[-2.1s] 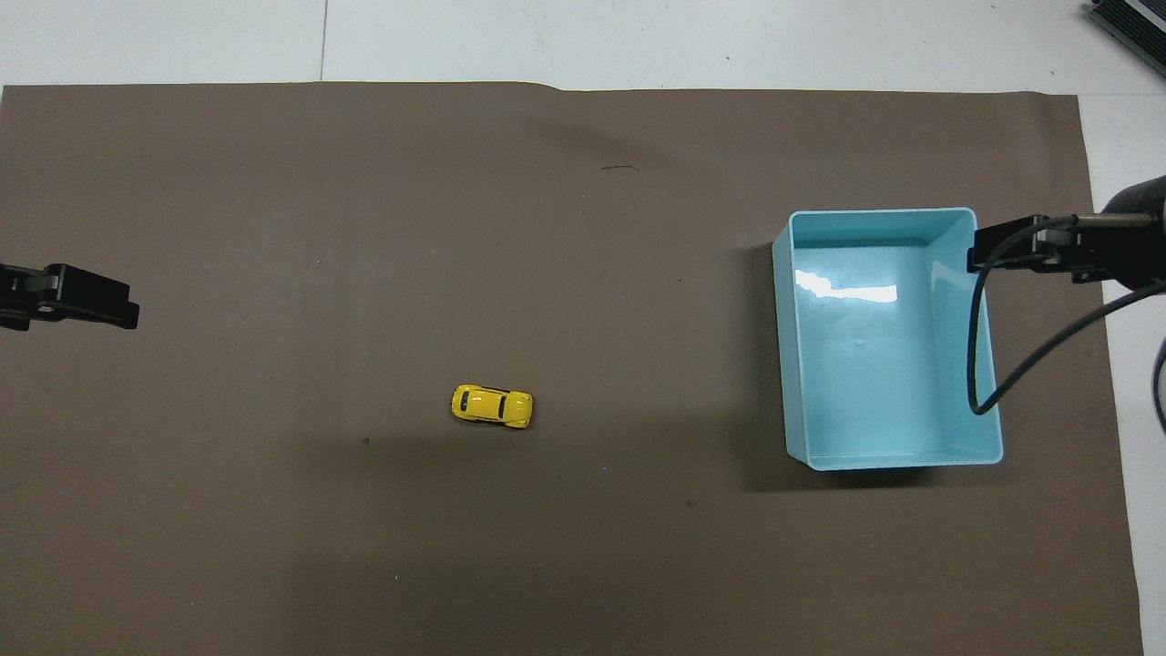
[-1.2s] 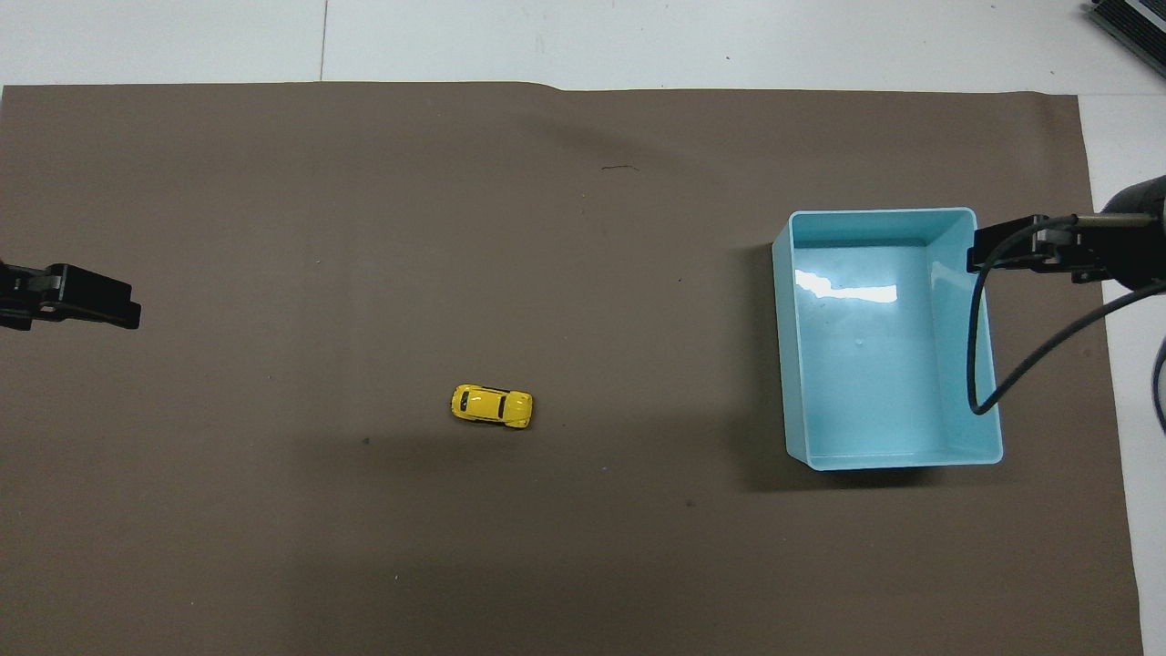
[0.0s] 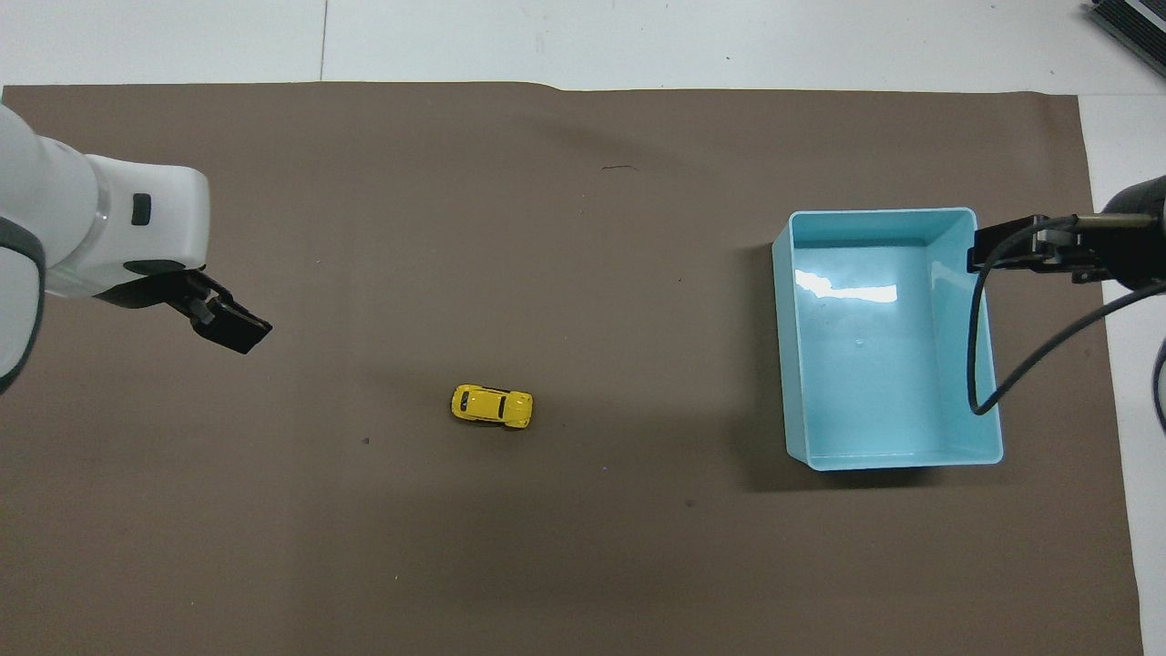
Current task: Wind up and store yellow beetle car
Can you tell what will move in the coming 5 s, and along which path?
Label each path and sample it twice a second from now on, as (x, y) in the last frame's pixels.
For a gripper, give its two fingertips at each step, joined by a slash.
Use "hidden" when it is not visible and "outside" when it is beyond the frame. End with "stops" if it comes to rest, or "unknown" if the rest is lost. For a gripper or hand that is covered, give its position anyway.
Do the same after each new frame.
yellow beetle toy car: (492, 406) (492, 406) (492, 406) (492, 406) (492, 406) (493, 407) (498, 409) (494, 405) (469, 399) (424, 393) (378, 387)
robot's left gripper: (257, 330)/(196, 274) (306, 346)/(283, 272) (382, 367)/(376, 295) (459, 413)/(456, 346) (490, 444)/(489, 378) (497, 445)/(493, 389) (499, 428)/(496, 397) (500, 426)/(498, 395) (467, 418)/(465, 387) (426, 412)/(426, 382) (375, 402)/(375, 372)

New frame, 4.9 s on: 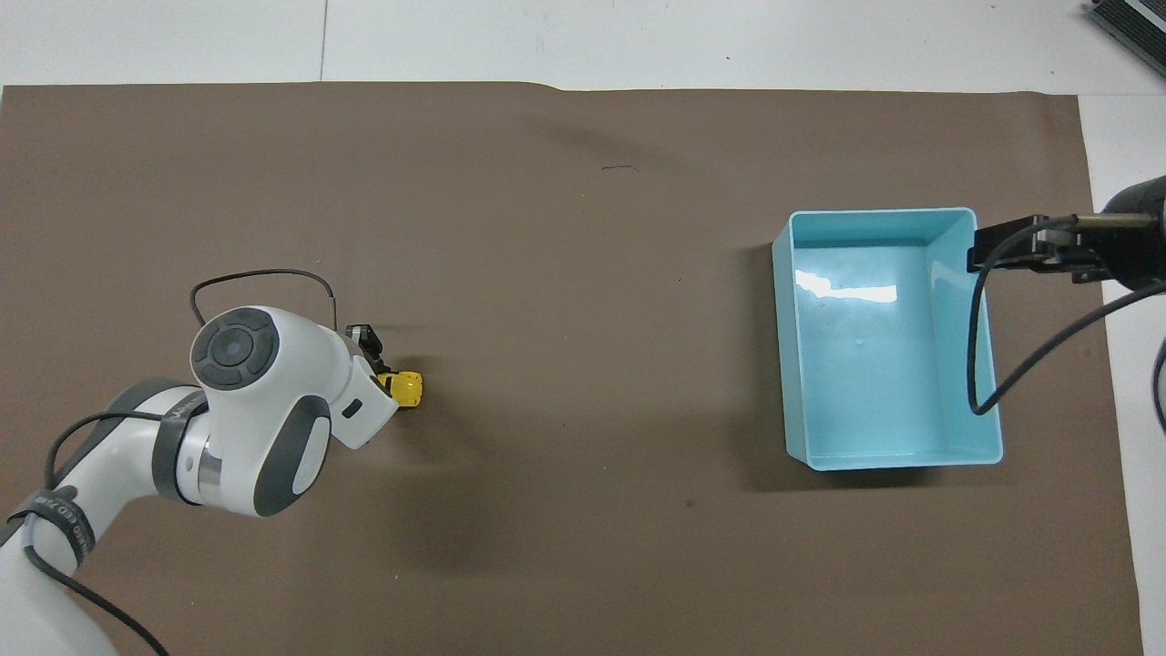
yellow beetle toy car: (383, 388) (354, 383) (405, 383) (519, 386) (724, 388) (743, 388) stops
robot's left gripper: (383, 404)/(384, 373) (343, 397)/(343, 366) (334, 407)/(335, 357) (317, 373)/(303, 306) (283, 325)/(231, 271) (198, 286)/(115, 255) (136, 289)/(36, 283) (91, 297)/outside (97, 286)/outside (99, 296)/outside (101, 297)/outside
robot's right gripper: (1076, 270)/(977, 260) (1076, 270)/(977, 260) (1076, 270)/(977, 260) (1076, 270)/(977, 260) (1076, 270)/(977, 260) (1076, 270)/(977, 260) (1073, 287)/(972, 283) (1006, 275)/(918, 317) (904, 286)/(855, 364) (787, 287)/(764, 364) (758, 309)/(749, 383)

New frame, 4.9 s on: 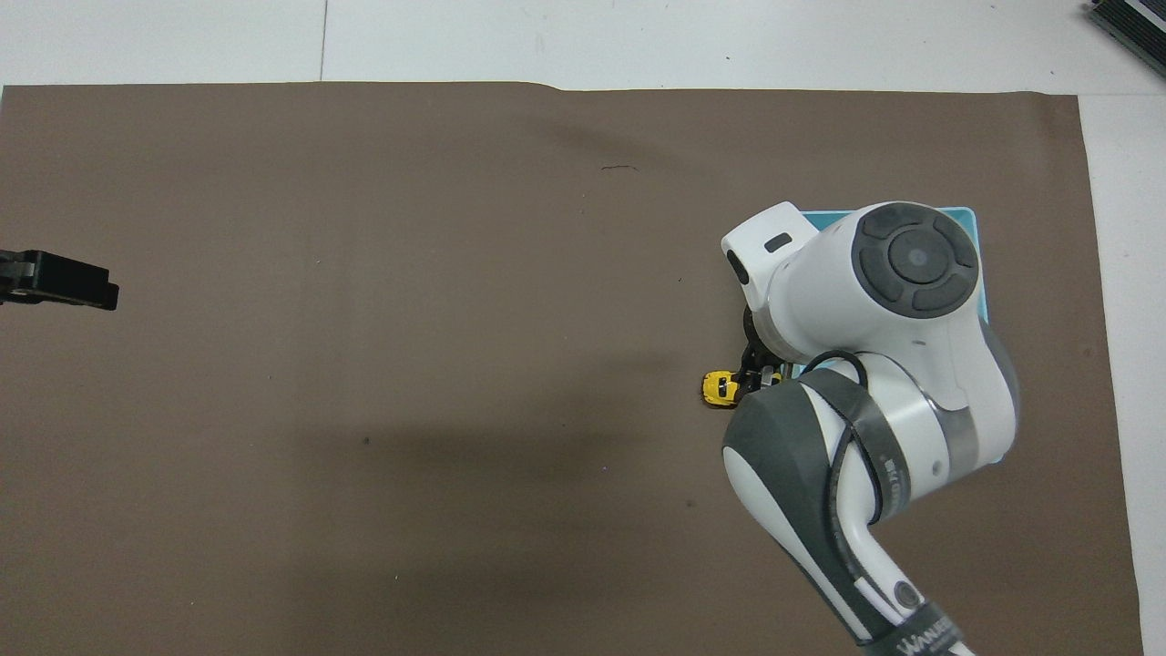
yellow beetle toy car: (743, 388) (743, 388) (743, 388) (743, 391) (741, 377) (738, 341) (782, 340) (841, 363) (891, 375) (886, 375) (874, 373)
robot's right gripper: (758, 306)/(746, 380) (752, 339)/(752, 407) (752, 355)/(753, 420) (748, 367)/(751, 416) (745, 370)/(746, 397) (742, 320)/(741, 351) (791, 319)/(789, 352) (891, 349)/(894, 381) (899, 357)/(904, 387) (889, 357)/(894, 385) (880, 355)/(884, 382)

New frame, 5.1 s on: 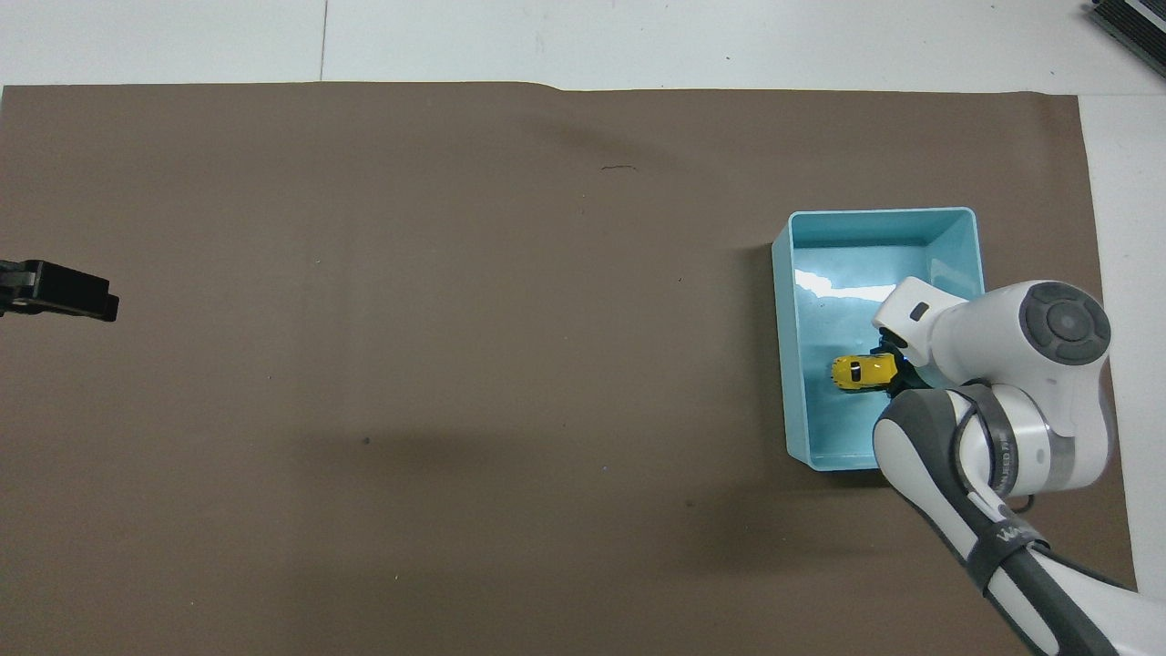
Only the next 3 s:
robot's right gripper: (879, 354)/(884, 384) (894, 312)/(902, 378) (914, 273)/(902, 346) (932, 267)/(880, 329) (1018, 304)/(926, 320) (1034, 309)/(938, 299) (1055, 304)/(960, 288)

